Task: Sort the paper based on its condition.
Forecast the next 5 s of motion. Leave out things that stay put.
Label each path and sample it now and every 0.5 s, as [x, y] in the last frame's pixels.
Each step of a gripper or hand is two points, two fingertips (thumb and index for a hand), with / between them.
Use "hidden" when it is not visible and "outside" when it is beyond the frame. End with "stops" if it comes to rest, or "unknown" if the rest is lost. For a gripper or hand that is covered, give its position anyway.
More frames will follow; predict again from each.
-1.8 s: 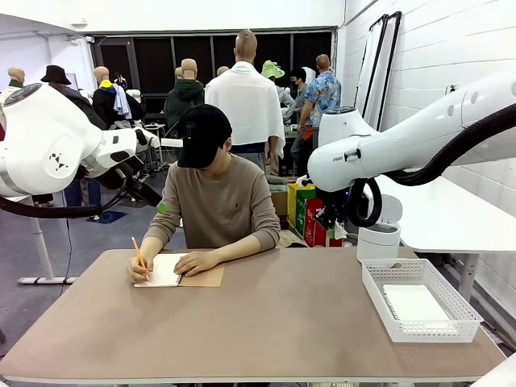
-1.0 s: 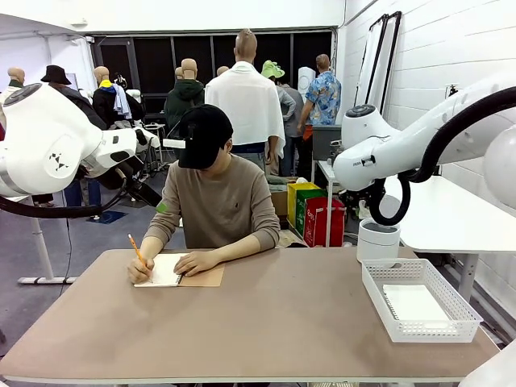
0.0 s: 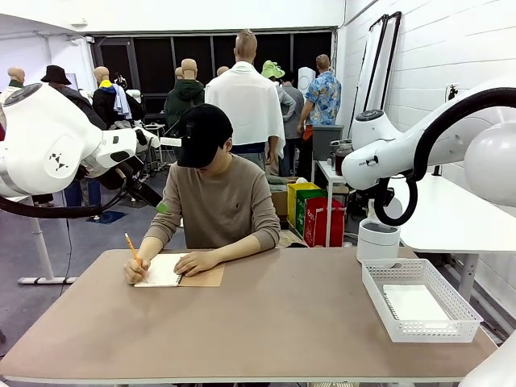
crumpled white paper ball: [373, 209] [375, 213] [376, 219] [377, 224] [377, 225] [377, 225] hidden hidden hidden hidden hidden
orange pencil: [136, 258] [135, 258] [132, 258] [133, 258] [134, 257] [133, 257] [137, 257] [167, 253] [193, 256] [220, 261] [233, 263]
hand on the left: [146, 269]/[144, 276] [144, 269]/[143, 276] [141, 269]/[140, 276] [142, 269]/[141, 276] [141, 269]/[139, 276] [141, 269]/[138, 276] [142, 267]/[139, 274] [159, 256]/[153, 260] [167, 262]/[163, 268] [170, 272]/[166, 280] [173, 276]/[168, 284]
hand on the right: [182, 257]/[174, 270] [182, 257]/[174, 270] [182, 257]/[174, 270] [182, 257]/[174, 270] [182, 257]/[174, 270] [182, 257]/[174, 270] [182, 255]/[175, 268] [184, 244]/[182, 256] [198, 247]/[200, 256] [219, 254]/[220, 259] [221, 257]/[221, 262]
robot's right gripper: [374, 214]/[368, 214] [378, 218]/[372, 218] [380, 220]/[374, 219] [383, 224]/[378, 224] [383, 224]/[377, 223] [386, 224]/[373, 222] [391, 224]/[367, 221] [392, 224]/[366, 220] [392, 224]/[366, 220] [392, 224]/[366, 220] [374, 216]/[348, 213]

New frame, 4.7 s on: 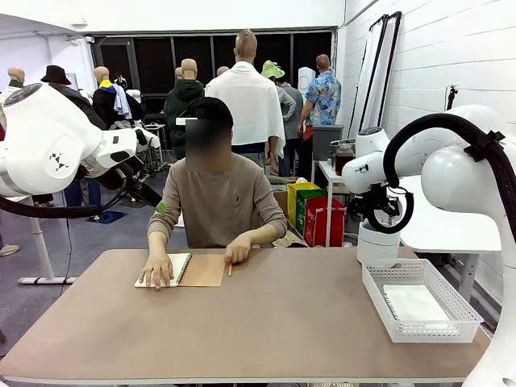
white notebook page: [163, 270] [164, 269] [164, 268] [168, 266] [174, 259] [183, 243] [176, 242] [181, 243] [189, 238] [193, 231] [195, 227]
hand on the left: [172, 277]/[168, 285] [173, 275]/[169, 284] [175, 273]/[170, 283] [178, 272]/[171, 281] [193, 259]/[185, 267] [206, 235]/[200, 242] [195, 234]/[189, 241] [187, 246]/[179, 255] [194, 241]/[187, 249] [204, 226]/[199, 230] [188, 224]/[190, 228]
hand on the right: [227, 256]/[228, 260] [216, 257]/[216, 264] [206, 258]/[204, 267] [195, 262]/[189, 275] stops
robot's right gripper: [391, 223]/[365, 220] [361, 210]/[336, 208] [339, 207]/[315, 208] [339, 212]/[319, 213] [334, 210]/[314, 210] [322, 200]/[303, 205] [323, 193]/[305, 200] stops

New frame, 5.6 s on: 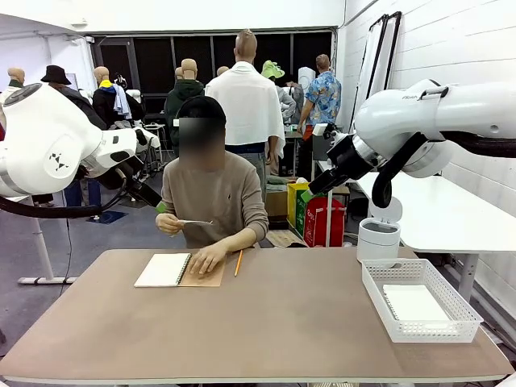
white notebook page: [192, 223] [196, 227] [204, 227] [203, 216] [198, 218] [207, 218] [202, 218] hidden hidden hidden hidden
hand on the left: [181, 222]/[184, 226] [192, 217]/[192, 223] [194, 214]/[204, 236] [201, 214]/[213, 234] [196, 213]/[201, 227] [198, 208]/[192, 242] [202, 212]/[202, 223] [185, 210]/[189, 218] [182, 208]/[186, 218] [183, 196]/[172, 206] [170, 213]/[160, 219]
hand on the right: [191, 261]/[191, 273] [193, 217]/[188, 225] [202, 212]/[193, 217] [206, 206]/[197, 211] [198, 207]/[189, 216] [210, 212]/[198, 214] [211, 204]/[191, 227] [207, 209]/[192, 228] [201, 208]/[184, 214] [204, 208]/[199, 216] [198, 222]/[191, 227]

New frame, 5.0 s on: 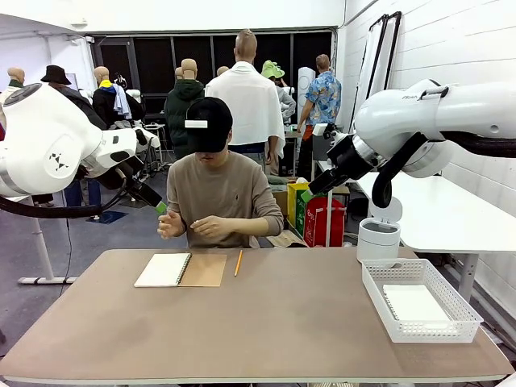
white notebook page: hidden [256, 291] [248, 303] stops
hand on the left: [170, 213]/[160, 219] [175, 222]/[176, 233] [177, 231]/[177, 239] [177, 231]/[177, 239] [179, 232]/[179, 241] [182, 234]/[181, 242] stops
hand on the right: [198, 222]/[191, 227] [246, 244]/[268, 256] [232, 256]/[245, 257] [233, 243]/[244, 256] [234, 243]/[243, 256] [234, 244]/[243, 256] [235, 244]/[243, 256] [234, 244]/[241, 255] stops
robot's right gripper: [322, 192]/[304, 198] [322, 192]/[304, 198] [322, 192]/[304, 198] [322, 192]/[304, 198] [319, 195]/[302, 201] [294, 224]/[277, 235] [286, 239]/[269, 251] [285, 238]/[269, 251] [276, 252]/[260, 265] [263, 269]/[247, 282] [259, 282]/[244, 296]

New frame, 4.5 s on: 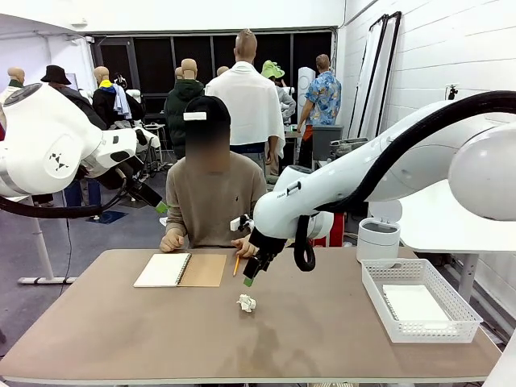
white notebook page: [248, 303] [248, 303] [248, 303] [248, 303] [248, 303] [248, 303] [258, 284] [288, 241] [309, 218] [312, 214] [344, 200]
orange pencil: [238, 263] [238, 263] [238, 263] [238, 263] [236, 262] [235, 258] [233, 253] [220, 248] [199, 242] [189, 241] [189, 242]
hand on the left: [181, 237]/[179, 245] [181, 237]/[179, 245] [182, 238]/[179, 246] [185, 241]/[181, 248] [189, 240]/[184, 245] [195, 239]/[189, 245] [201, 241]/[195, 246] [201, 244]/[198, 250] [197, 241]/[196, 250] [193, 238]/[191, 247] [193, 240]/[191, 248]
hand on the right: [232, 243]/[238, 253] [233, 243]/[238, 253] [234, 244]/[239, 253] [235, 244]/[239, 254] [236, 247]/[240, 254] [235, 249]/[240, 254] [233, 247]/[237, 253] [223, 243]/[222, 250] [207, 238]/[204, 245] stops
robot's right gripper: [263, 269]/[247, 282] [259, 282]/[244, 296] [255, 288]/[240, 303] [253, 291]/[238, 307] [252, 294]/[240, 306] [249, 298]/[242, 304] [255, 285]/[248, 291] [293, 232]/[284, 237] [313, 216]/[303, 219] [313, 215]/[303, 219] [349, 198]/[337, 199]

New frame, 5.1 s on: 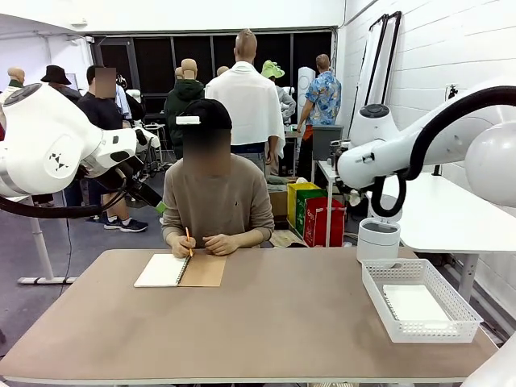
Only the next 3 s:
white notebook page: [353, 197] [372, 207] [379, 215] [379, 218] [378, 219] hidden hidden
orange pencil: [189, 242] [198, 243] [200, 241] [192, 239] [194, 241] stops
robot's right gripper: [358, 197]/[345, 198] [381, 209]/[369, 209] [386, 219]/[373, 217] [385, 221]/[373, 219] [385, 222]/[373, 220] [392, 222]/[368, 218] [392, 222]/[367, 217]

